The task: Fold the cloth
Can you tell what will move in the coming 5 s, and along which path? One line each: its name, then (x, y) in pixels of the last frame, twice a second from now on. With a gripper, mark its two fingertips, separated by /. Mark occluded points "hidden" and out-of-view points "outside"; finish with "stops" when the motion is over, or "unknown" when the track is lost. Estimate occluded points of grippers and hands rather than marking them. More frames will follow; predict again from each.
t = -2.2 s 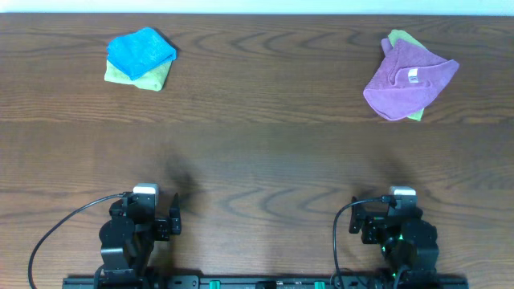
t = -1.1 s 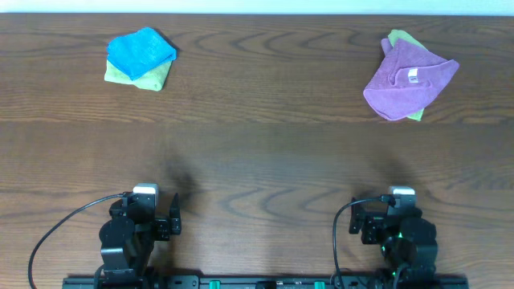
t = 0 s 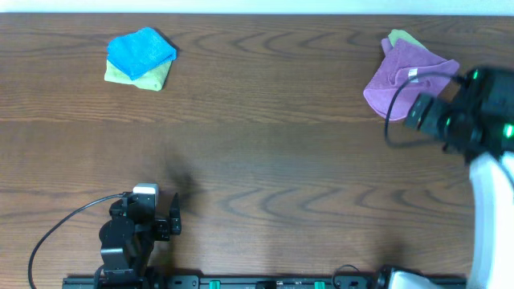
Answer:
purple cloth with white tag: (407, 81) (407, 81) (407, 81) (404, 82) (400, 83) (379, 80) (332, 122) (294, 165) (272, 140) (266, 116) (266, 116)
robot's right gripper: (412, 104)/(454, 123) (418, 54)/(455, 71) (404, 55)/(436, 70) (400, 69)/(413, 76) (403, 69)/(403, 69) (388, 64)/(388, 64) (344, 122)/(344, 122) (314, 172)/(314, 172) (270, 104)/(286, 97) (278, 110)/(316, 100) (262, 143)/(289, 140)

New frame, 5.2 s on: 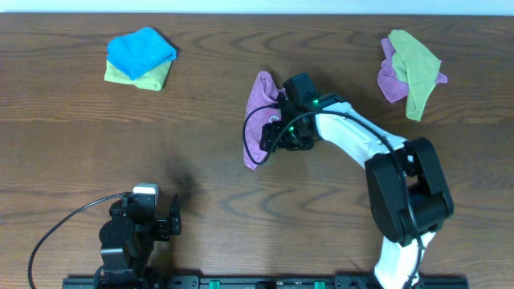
purple cloth with white tag: (266, 116) (261, 116) (255, 116) (254, 116) (254, 116) (254, 116) (257, 118) (264, 121) (264, 130) (262, 136) (253, 130)
robot's right gripper: (260, 147)/(285, 146) (254, 140)/(276, 140) (260, 141)/(260, 141) (261, 137)/(282, 135) (264, 134)/(283, 129) (264, 128)/(281, 123) (272, 130)/(272, 130) (288, 126)/(288, 126) (309, 162)/(309, 162) (254, 112)/(288, 99) (269, 123)/(302, 112)

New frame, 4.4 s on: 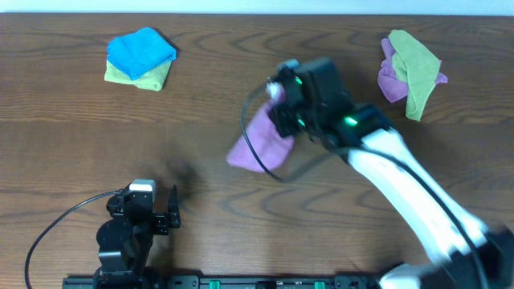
purple cloth with white tag: (263, 137) (255, 131) (250, 128) (250, 128) (250, 128) (250, 128) (252, 128) (259, 128) (266, 129) (273, 130) (275, 130)
robot's right gripper: (262, 109)/(282, 101) (269, 123)/(304, 111) (256, 114)/(280, 105) (250, 102)/(271, 94) (249, 98)/(268, 91) (251, 101)/(267, 96) (259, 102)/(259, 102) (299, 109)/(299, 109) (327, 112)/(350, 113) (281, 119)/(305, 119) (257, 117)/(281, 117)

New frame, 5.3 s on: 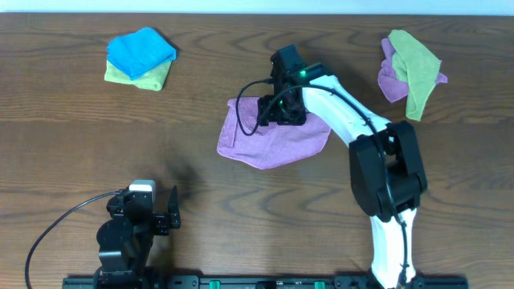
purple cloth with white tag: (275, 130) (275, 130) (275, 130) (273, 130) (271, 129) (265, 122) (260, 107) stops
robot's left gripper: (136, 184)/(175, 187) (136, 184)/(175, 187) (136, 184)/(175, 187) (136, 184)/(175, 187) (136, 184)/(175, 187) (136, 184)/(175, 187) (136, 185)/(175, 186) (135, 178)/(174, 178) (162, 143)/(198, 144) (200, 147)/(226, 136) (208, 148)/(231, 130)
robot's right gripper: (258, 122)/(281, 122) (269, 133)/(291, 134) (264, 123)/(285, 124) (269, 122)/(275, 122) (267, 110)/(267, 110) (245, 68)/(245, 68) (237, 59)/(262, 59) (290, 75)/(323, 81) (303, 102)/(332, 110) (303, 100)/(330, 109) (303, 103)/(329, 113)

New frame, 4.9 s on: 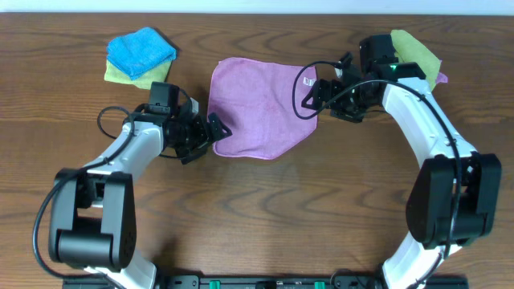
robot's left gripper: (207, 149)/(231, 132) (215, 142)/(228, 131) (221, 126)/(221, 126) (213, 111)/(213, 111) (213, 109)/(213, 109) (213, 107)/(213, 107) (212, 99)/(213, 99) stops
robot's right gripper: (303, 103)/(329, 113) (302, 104)/(328, 114) (303, 105)/(331, 114) (297, 119)/(322, 124) (281, 117)/(304, 119) (275, 131)/(291, 136) (273, 123)/(287, 126) (268, 119)/(286, 120) (297, 130)/(317, 137) (286, 134)/(308, 138) (280, 136)/(301, 138)

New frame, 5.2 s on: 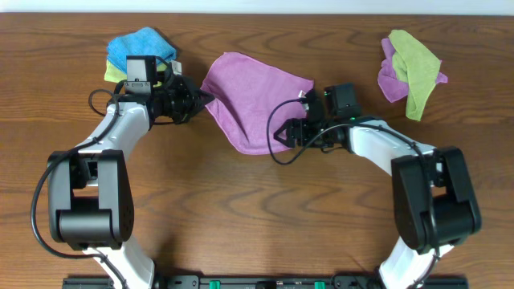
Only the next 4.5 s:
purple cloth with white tag: (258, 103) (253, 102) (250, 102) (251, 106) (255, 112) (263, 121) (273, 131) (275, 136) (275, 137) (276, 142)
robot's left gripper: (212, 98)/(213, 97) (212, 97)/(213, 97) (211, 95)/(212, 95) (211, 93)/(211, 92) (208, 93)/(208, 93) (209, 140)/(209, 140) (232, 163)/(232, 163) stops
robot's right gripper: (273, 137)/(294, 138) (255, 140)/(272, 140) (247, 135)/(260, 137) (245, 159)/(256, 160) (261, 157)/(261, 157) (298, 165)/(298, 165) (335, 161)/(347, 165) (331, 176)/(347, 181) (314, 177)/(328, 184) (318, 186)/(318, 186)

